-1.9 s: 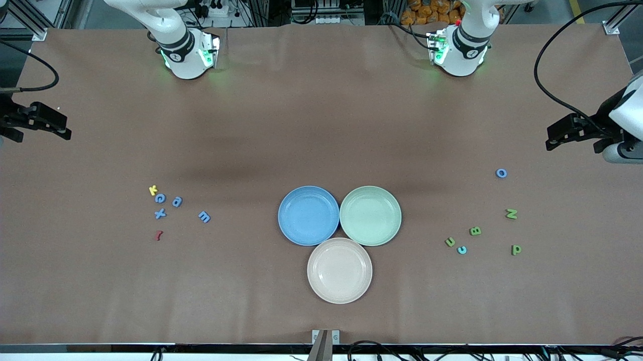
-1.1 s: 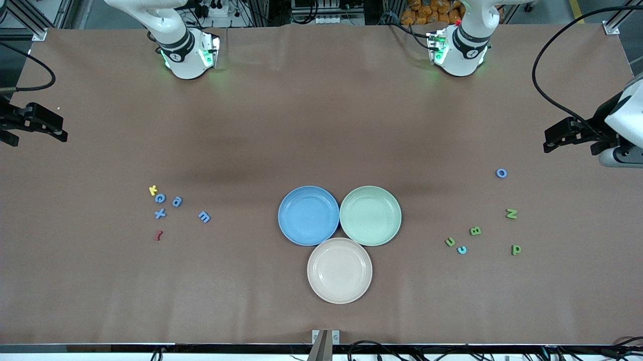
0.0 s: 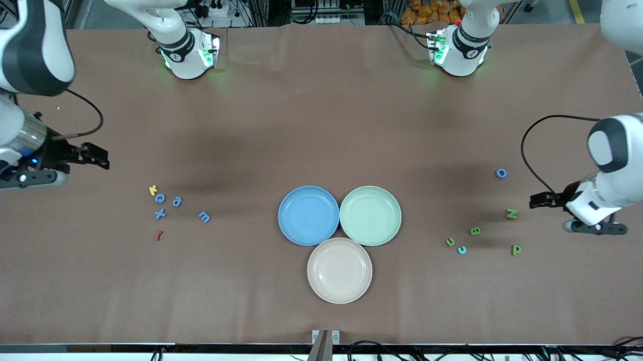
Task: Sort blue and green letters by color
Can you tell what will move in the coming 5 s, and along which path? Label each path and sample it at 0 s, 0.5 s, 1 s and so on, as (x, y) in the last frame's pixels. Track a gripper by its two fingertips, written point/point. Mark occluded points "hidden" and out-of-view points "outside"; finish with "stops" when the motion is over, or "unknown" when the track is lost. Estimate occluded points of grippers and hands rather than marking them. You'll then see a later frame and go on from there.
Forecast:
green letter N: (511, 214) (511, 214) (511, 214) (511, 214) (511, 214) (509, 214) (496, 218) hidden hidden hidden hidden
robot's left gripper: (533, 206)/(564, 208) (510, 218)/(538, 221) (501, 215)/(528, 219) (500, 214)/(521, 217) (506, 215)/(516, 217) (511, 217)/(521, 219) (487, 220)/(498, 220) (426, 217)/(437, 216) (386, 215)/(396, 213) (376, 215)/(394, 211) (397, 225)/(423, 220)
robot's right gripper: (71, 170)/(107, 166) (97, 184)/(130, 182) (143, 200)/(172, 201) (170, 210)/(199, 203) (187, 211)/(212, 199) (192, 215)/(216, 203) (192, 224)/(215, 210) (183, 230)/(205, 213) (187, 229)/(209, 212) (188, 230)/(209, 213) (193, 228)/(213, 210)

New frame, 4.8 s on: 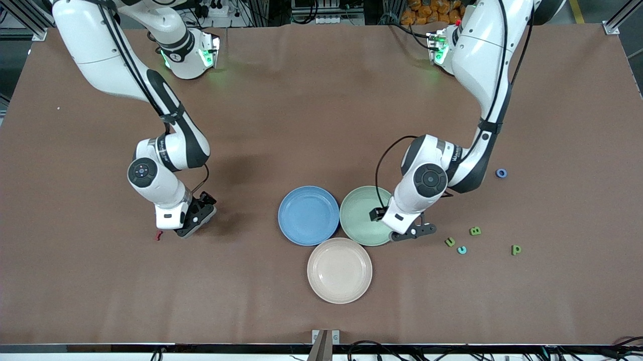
robot's left gripper: (378, 219)/(404, 213) (428, 230)/(455, 226) (468, 230)/(496, 228) (466, 234)/(493, 233) (464, 233)/(490, 231) (469, 232)/(486, 231) (472, 233)/(482, 232) (468, 237)/(479, 236) (418, 226)/(428, 224) (384, 214)/(393, 211) (375, 216)/(396, 209)
robot's right gripper: (191, 230)/(212, 211) (194, 228)/(214, 210) (200, 225)/(208, 218) (204, 222)/(212, 216) (218, 219)/(226, 214) (259, 206)/(269, 204) (291, 202)/(300, 203) (281, 217)/(298, 219) (233, 229)/(261, 228) (189, 234)/(218, 233) (173, 229)/(203, 230)

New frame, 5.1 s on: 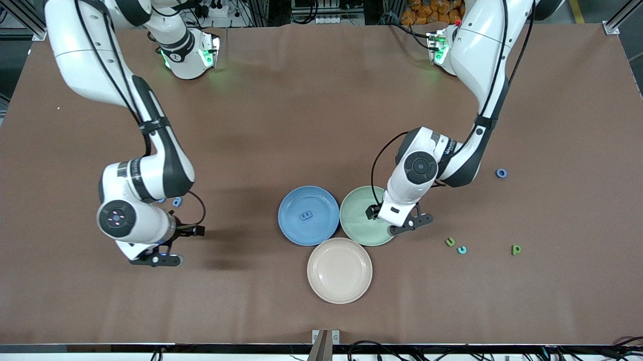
blue lowercase letter g: (177, 202) (177, 202) (177, 202) hidden hidden hidden (177, 202) (181, 203) (214, 206) (242, 213) (270, 221)
robot's left gripper: (374, 217)/(398, 209) (412, 227)/(439, 221) (461, 231)/(490, 231) (511, 226)/(540, 233) (506, 232)/(533, 241) (505, 242)/(533, 251) (505, 247)/(527, 253) (508, 250)/(522, 254) (507, 251)/(517, 254) (503, 252)/(511, 254) (488, 252)/(496, 253)
robot's right gripper: (168, 231)/(198, 233) (155, 219)/(180, 225) (160, 205)/(182, 216) (171, 201)/(192, 212) (172, 198)/(192, 209) (169, 197)/(189, 207) (171, 202)/(180, 206) (172, 203)/(178, 205) (208, 207)/(214, 210) (251, 212)/(256, 217) (284, 216)/(287, 222)

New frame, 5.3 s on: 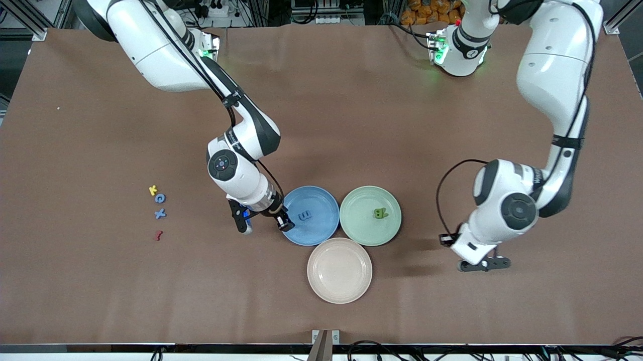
robot's left gripper: (448, 244)/(456, 243) (400, 229)/(408, 227) (377, 219)/(390, 215) (395, 232)/(420, 221) (443, 246)/(464, 231) (443, 244)/(464, 228) (443, 245)/(463, 230) (443, 249)/(463, 234) (443, 248)/(456, 238) (444, 246)/(450, 241) (440, 248)/(446, 243)
robot's right gripper: (286, 212)/(293, 226) (262, 208)/(279, 226) (211, 214)/(234, 224) (173, 217)/(198, 215) (139, 216)/(165, 209) (141, 216)/(166, 208) (147, 219)/(172, 210) (148, 219)/(172, 211) (154, 218)/(166, 214) (155, 218)/(164, 214) (174, 218)/(184, 216)

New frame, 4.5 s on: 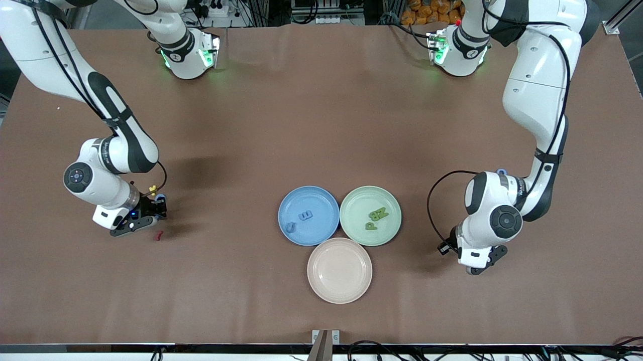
blue letter X: (160, 214) hidden hidden hidden (289, 215) (293, 215) (298, 215) (303, 215) stops
robot's left gripper: (444, 246)/(450, 241) (440, 248)/(446, 243) (401, 234)/(408, 230) (371, 219)/(377, 214) (366, 222)/(384, 209) (409, 235)/(433, 222) (472, 246)/(499, 237) (500, 246)/(530, 242) (516, 226)/(549, 224) (538, 170)/(576, 168) (559, 129)/(602, 127)
robot's right gripper: (155, 218)/(164, 214) (175, 218)/(185, 216) (209, 217)/(218, 217) (241, 213)/(249, 216) (273, 212)/(280, 218) (296, 202)/(305, 218) (264, 205)/(283, 223) (231, 210)/(256, 221) (205, 207)/(230, 212) (170, 199)/(196, 200) (150, 198)/(176, 196)

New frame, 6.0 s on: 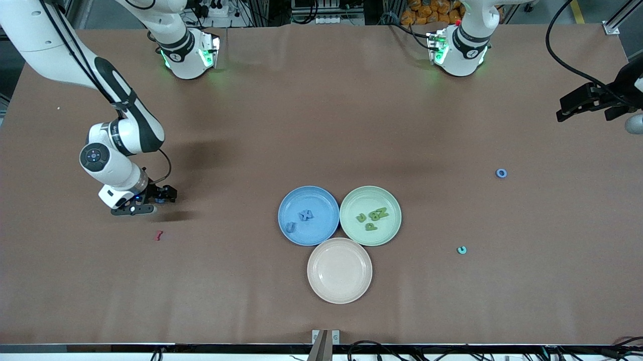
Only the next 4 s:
robot's left gripper: (559, 119)/(603, 117) (555, 116)/(599, 114) (551, 122)/(595, 121) (548, 132)/(591, 132) (547, 135)/(590, 134) (546, 138)/(589, 137) (541, 143)/(583, 143) stops
robot's right gripper: (148, 202)/(173, 200) (155, 203)/(166, 203) (155, 203)/(165, 202) (157, 205)/(166, 204) (187, 208)/(196, 209) (230, 214)/(237, 217) (287, 207)/(293, 214) (291, 197)/(304, 216) (242, 213)/(262, 228)

